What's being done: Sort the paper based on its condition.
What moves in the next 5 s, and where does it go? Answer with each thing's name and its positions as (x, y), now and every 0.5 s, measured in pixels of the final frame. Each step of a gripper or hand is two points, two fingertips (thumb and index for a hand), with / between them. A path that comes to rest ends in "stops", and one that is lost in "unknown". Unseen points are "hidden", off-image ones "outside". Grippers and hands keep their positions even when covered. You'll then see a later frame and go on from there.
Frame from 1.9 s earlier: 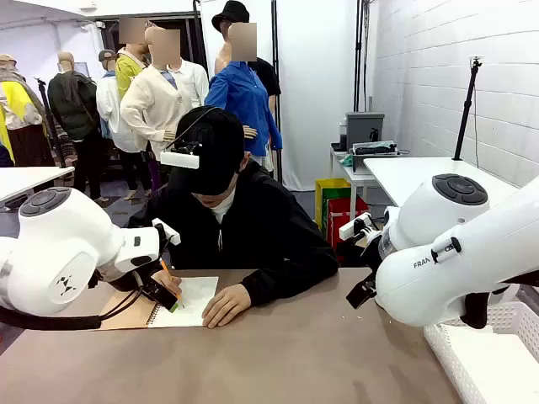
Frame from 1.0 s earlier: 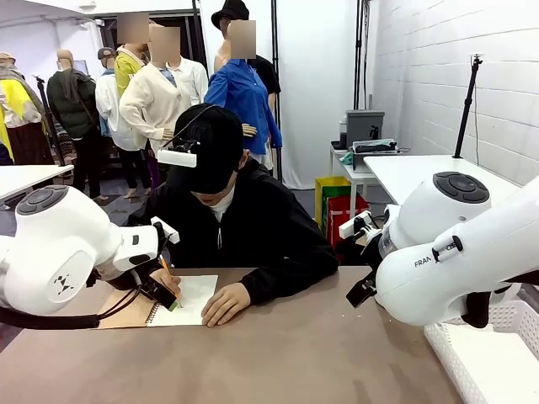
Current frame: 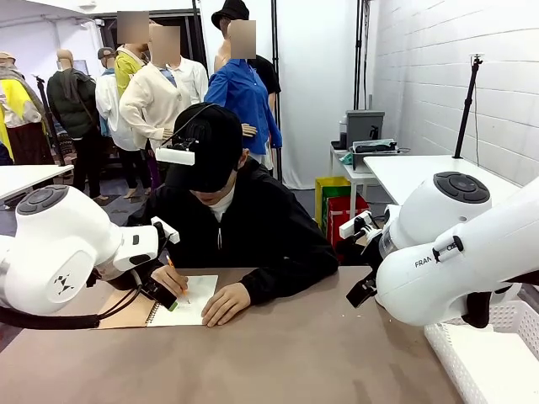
robot's left gripper: (175, 309)/(150, 292) (175, 309)/(150, 292) (179, 313)/(154, 299) (176, 314)/(152, 299) (177, 315)/(153, 300) (162, 321)/(144, 304) (130, 284)/(117, 269) (112, 243)/(102, 228) (112, 237)/(100, 223) (100, 216)/(91, 198) (68, 198)/(57, 177)
robot's right gripper: (381, 286)/(353, 305) (381, 286)/(353, 305) (387, 271)/(361, 294) (390, 268)/(365, 291) (385, 270)/(360, 294) (349, 282)/(326, 308) (331, 263)/(310, 288) (323, 230)/(302, 255) (323, 223)/(301, 248) (308, 205)/(281, 227) (302, 194)/(274, 212)

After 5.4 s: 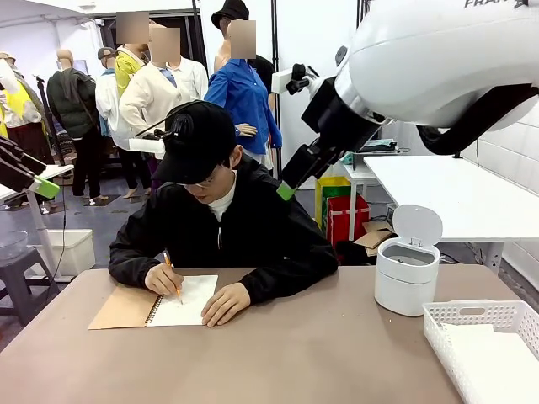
white notebook paper sheet: (185, 300) (185, 300) (185, 300) (185, 299) (185, 298) (185, 296) (186, 296) (187, 295) (188, 295) (195, 290) (203, 286)
orange pencil: (174, 278) (157, 283) (140, 289) (142, 292) (150, 295) (157, 297) (150, 299) (143, 300) (136, 302) stops
hand on the left: (180, 287)/(175, 295) (163, 295)/(159, 303) (146, 302)/(142, 311) (150, 305)/(146, 315) (160, 307)/(155, 319) (169, 309)/(163, 322) (161, 308)/(159, 324) (153, 308)/(154, 325) (145, 307)/(150, 327) stops
hand on the right: (212, 300)/(202, 316) (198, 304)/(194, 322) (185, 308)/(187, 327) (184, 305)/(184, 320) (187, 300)/(183, 309) (190, 295)/(181, 299) (189, 295)/(183, 300) (189, 295)/(184, 302) (188, 295)/(186, 303) (203, 290)/(196, 302) (217, 286)/(206, 300)

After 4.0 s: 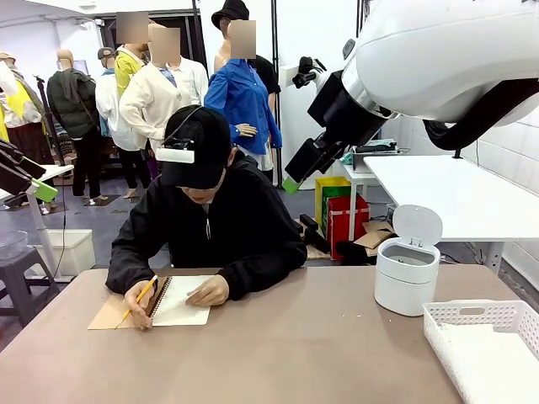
white notebook paper sheet: (188, 295) (195, 290) (203, 286) (209, 282) (208, 283) (208, 276) (207, 265) (201, 264) (198, 254) (207, 240) (209, 240)
hand on the left: (145, 307)/(150, 327) (145, 309)/(150, 327) (145, 310)/(149, 327) (144, 311)/(148, 327) (139, 307)/(141, 327) (137, 306)/(131, 322) (163, 290)/(155, 297) (196, 261)/(201, 272) (189, 247)/(199, 264) (193, 232)/(206, 251) (197, 232)/(207, 246)
hand on the right: (188, 295)/(186, 303) (203, 290)/(196, 302) (217, 286)/(206, 300) (229, 282)/(214, 299) (229, 282)/(213, 299) (226, 277)/(215, 292) (216, 267)/(209, 281) (204, 260)/(193, 277) (202, 242)/(192, 260) (208, 226)/(194, 238) (207, 228)/(197, 238)

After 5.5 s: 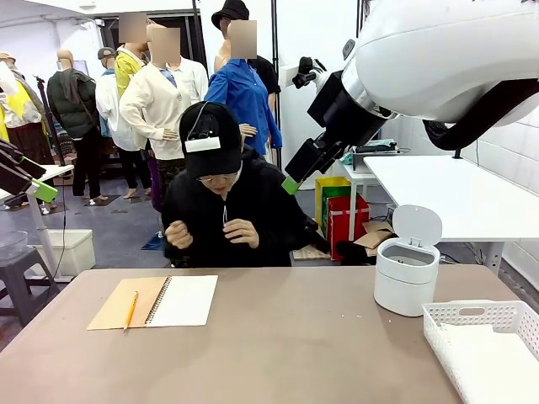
white notebook paper sheet: (240, 233) (244, 239) (289, 261) (331, 298) (341, 315) stops
orange pencil: (131, 311) (131, 311) (131, 311) (131, 311) (131, 311) (131, 311) (131, 311) (131, 311) (154, 272) (170, 289) (174, 288)
hand on the left: (181, 224)/(187, 231) (200, 232)/(225, 248) (183, 238)/(214, 248) (155, 239)/(163, 246) (154, 249)/(151, 259) (161, 263)/(160, 273) (148, 258)/(141, 268) (138, 305)/(130, 318) (160, 273)/(165, 283) (177, 293)/(182, 297) (179, 290)/(180, 298)
hand on the right: (226, 225)/(223, 231) (231, 226)/(229, 235) (276, 253)/(279, 263) (299, 284)/(305, 292) (280, 290)/(282, 301) (254, 287)/(249, 302) (224, 284)/(214, 303) (218, 284)/(205, 299) stops
robot's right gripper: (318, 172)/(288, 189) (318, 172)/(288, 189) (318, 172)/(288, 189) (319, 180)/(290, 197) (322, 187)/(293, 204) (336, 221)/(307, 239) (352, 243)/(325, 263) (353, 242)/(326, 263) (360, 272)/(329, 287) (357, 294)/(326, 308) (352, 304)/(320, 316)

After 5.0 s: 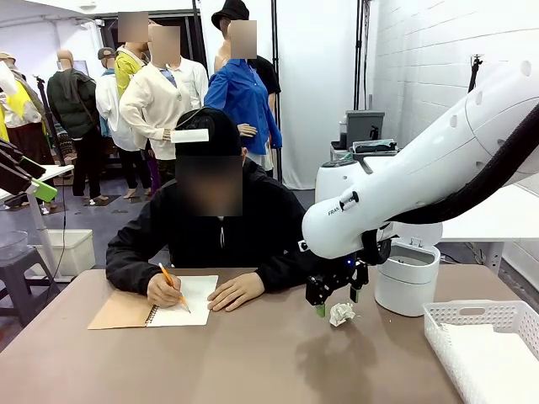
white notebook paper sheet: (342, 315) (340, 314) (340, 314) (342, 309) (343, 302) (352, 273) (363, 238) (377, 226) (394, 230) (410, 233) (405, 252)
orange pencil: (174, 288) (178, 288) (179, 289) (183, 286) (187, 283) (184, 283) (180, 285) (178, 287) (177, 288) (177, 290) (174, 286)
hand on the left: (179, 290)/(180, 298) (183, 288)/(184, 295) (185, 291)/(185, 297) (189, 290)/(188, 296) (194, 288)/(191, 296) (191, 289)/(188, 296) (186, 291)/(182, 297) (184, 292)/(180, 298) (183, 293)/(179, 300) (183, 295)/(179, 302) (180, 290)/(176, 297)
robot's right gripper: (352, 304)/(320, 316) (352, 305)/(321, 317) (349, 309)/(319, 321) (346, 313)/(325, 323) (340, 309)/(332, 313) (341, 268)/(338, 269) (354, 232)/(351, 233) (375, 218)/(372, 220) (393, 228)/(390, 229) (407, 232)/(398, 235) (417, 227)/(390, 236)

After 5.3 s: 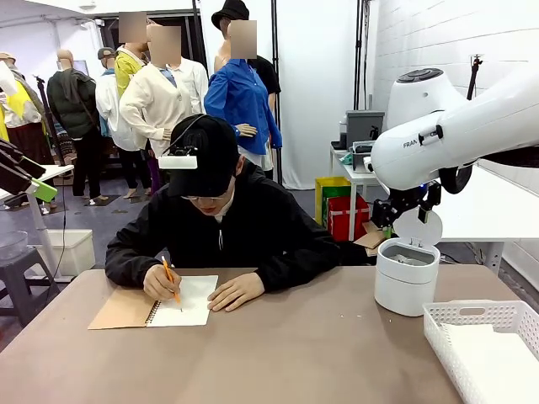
orange pencil: (172, 284) (173, 284) (168, 284) (165, 285) (171, 288) (167, 285) (148, 290) (130, 301) (131, 301) (134, 301) (136, 300)
hand on the left: (178, 288)/(174, 295) (180, 289)/(176, 295) (174, 291)/(170, 297) (171, 293)/(168, 299) (178, 294)/(175, 300) (174, 291)/(172, 297) (154, 295)/(154, 303) (134, 304)/(135, 315) (136, 305)/(138, 315) (139, 304)/(142, 314) (142, 304)/(145, 313)
hand on the right: (219, 287)/(208, 300) (219, 287)/(208, 300) (219, 287)/(208, 300) (219, 287)/(208, 300) (219, 287)/(208, 300) (219, 287)/(208, 300) (207, 292)/(200, 308) (183, 302)/(183, 321) (175, 306)/(175, 319) (179, 302)/(175, 310) (184, 298)/(176, 301)
robot's right gripper: (421, 223)/(387, 236) (418, 224)/(384, 236) (412, 223)/(379, 236) (358, 212)/(328, 224) (315, 194)/(289, 205) (301, 184)/(276, 197) (296, 173)/(268, 185) stops

